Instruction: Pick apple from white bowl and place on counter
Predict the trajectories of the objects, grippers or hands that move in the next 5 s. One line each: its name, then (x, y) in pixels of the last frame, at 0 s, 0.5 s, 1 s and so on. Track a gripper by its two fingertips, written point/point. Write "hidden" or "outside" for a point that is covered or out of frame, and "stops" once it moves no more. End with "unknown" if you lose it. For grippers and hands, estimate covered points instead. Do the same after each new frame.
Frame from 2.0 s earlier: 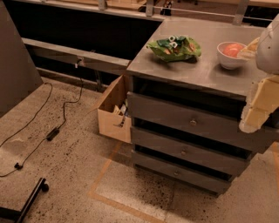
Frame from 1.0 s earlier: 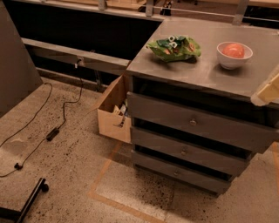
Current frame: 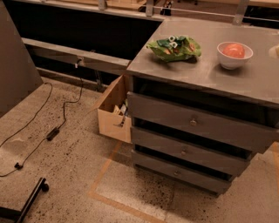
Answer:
robot gripper: (270, 53)/(277, 36) (268, 51)/(277, 36) (267, 51)/(277, 36) (258, 51)/(275, 37) (248, 49)/(266, 38) (245, 48)/(261, 39) (241, 47)/(255, 38) (238, 44)/(249, 38) (232, 46)/(244, 39) (230, 46)/(242, 39) (228, 45)/(240, 39)

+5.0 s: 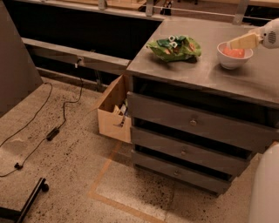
red apple: (234, 53) (234, 53) (234, 53) (235, 53) (236, 52) (237, 52) (237, 52) (244, 42) (251, 32) (261, 27) (276, 34)
robot gripper: (228, 45)/(240, 39) (228, 48)/(239, 41) (228, 49)/(238, 43) (228, 51)/(238, 45) (227, 54)/(238, 47) (226, 54)/(238, 47) (226, 54)/(238, 47) (233, 44)/(245, 37) (240, 33)/(251, 27) (250, 29)/(260, 22) (265, 34)/(275, 28)

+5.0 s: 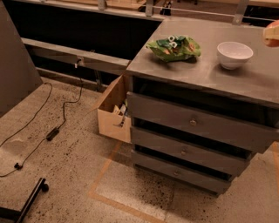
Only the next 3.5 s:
red apple: (276, 34) (273, 48) (267, 57) (261, 63) (257, 68) (257, 70) (255, 70) (254, 70)
robot gripper: (265, 34)/(275, 28) (262, 47)/(272, 41) (256, 58)/(265, 51) (250, 64)/(259, 57) (247, 68)/(256, 62) (245, 71)/(256, 63) (239, 74)/(254, 62) (239, 74)/(254, 62)

